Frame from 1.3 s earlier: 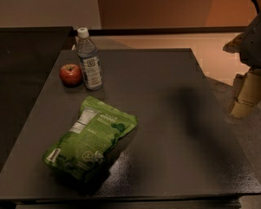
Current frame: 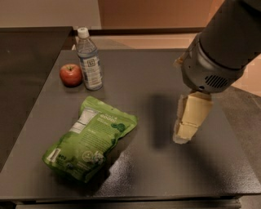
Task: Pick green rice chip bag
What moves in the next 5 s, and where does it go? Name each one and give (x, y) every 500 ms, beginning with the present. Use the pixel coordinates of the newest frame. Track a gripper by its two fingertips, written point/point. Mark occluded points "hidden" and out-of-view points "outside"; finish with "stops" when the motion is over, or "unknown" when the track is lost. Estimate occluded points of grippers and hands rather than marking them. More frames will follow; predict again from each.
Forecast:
green rice chip bag: (90, 138) (90, 138) (90, 138) (90, 138) (90, 138) (90, 138) (88, 137) (87, 135) (89, 131) (96, 118) (102, 99)
robot gripper: (180, 142)/(175, 65) (152, 151)/(147, 76) (123, 160)/(118, 87) (103, 166)/(94, 97) (104, 167)/(82, 102) (108, 161)/(82, 104) (107, 155)/(84, 113) (102, 146)/(90, 127) (100, 140)/(93, 130) (103, 125)/(96, 115) (107, 104)/(101, 94)

